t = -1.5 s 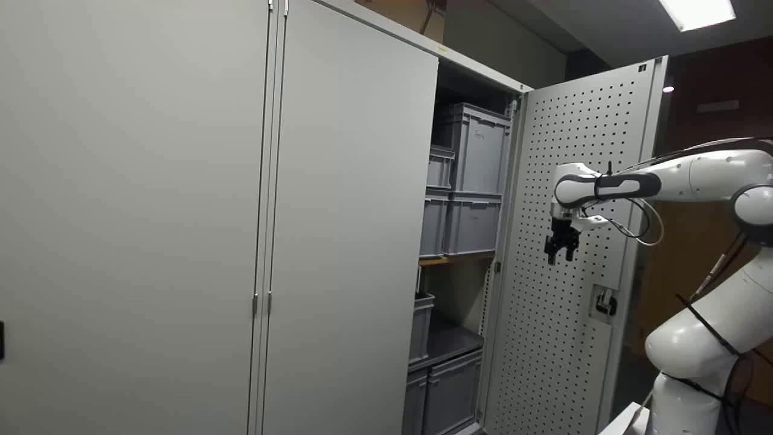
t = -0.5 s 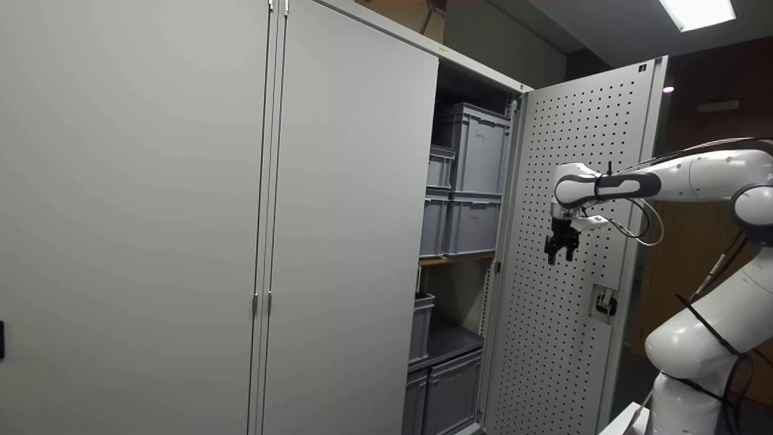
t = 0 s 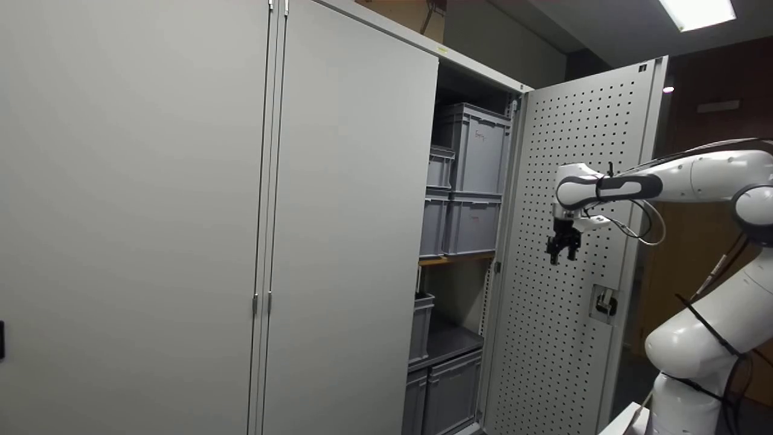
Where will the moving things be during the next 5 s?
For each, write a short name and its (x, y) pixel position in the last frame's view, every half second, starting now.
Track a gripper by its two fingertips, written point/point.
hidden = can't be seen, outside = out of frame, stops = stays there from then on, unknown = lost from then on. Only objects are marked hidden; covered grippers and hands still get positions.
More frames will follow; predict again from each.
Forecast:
gripper: (570, 260)/(554, 265) (573, 260)/(556, 265) (576, 257)/(556, 261) (592, 252)/(569, 257) (608, 248)/(585, 255) (624, 246)/(599, 253) (640, 244)/(614, 250) (648, 244)/(621, 250) (653, 244)/(626, 249) (661, 247)/(634, 252) (666, 247)/(640, 251)

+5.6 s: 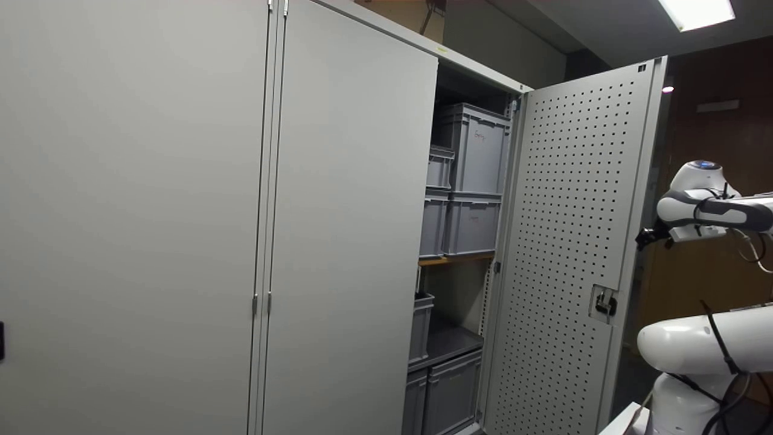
gripper: (666, 247)/(641, 251) (664, 248)/(639, 251) (660, 249)/(636, 252) (661, 246)/(637, 249) (663, 242)/(639, 246) (661, 242)/(638, 246) (660, 241)/(638, 245) (653, 237)/(632, 240) (647, 233)/(627, 237) (639, 231)/(621, 235) (638, 231)/(620, 235)

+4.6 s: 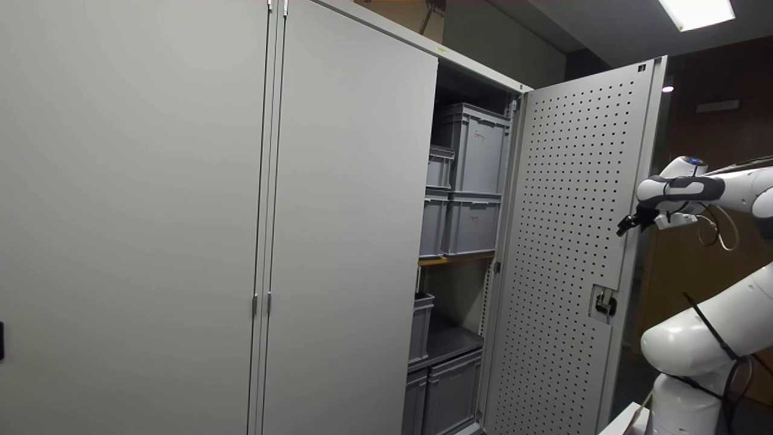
gripper: (638, 231)/(620, 235) (638, 231)/(620, 234) (638, 230)/(619, 234) (635, 228)/(617, 232) (634, 228)/(616, 232) (631, 228)/(614, 232) (628, 225)/(611, 229) (626, 223)/(609, 227) (623, 222)/(607, 227) (618, 222)/(603, 227) (612, 221)/(597, 225)

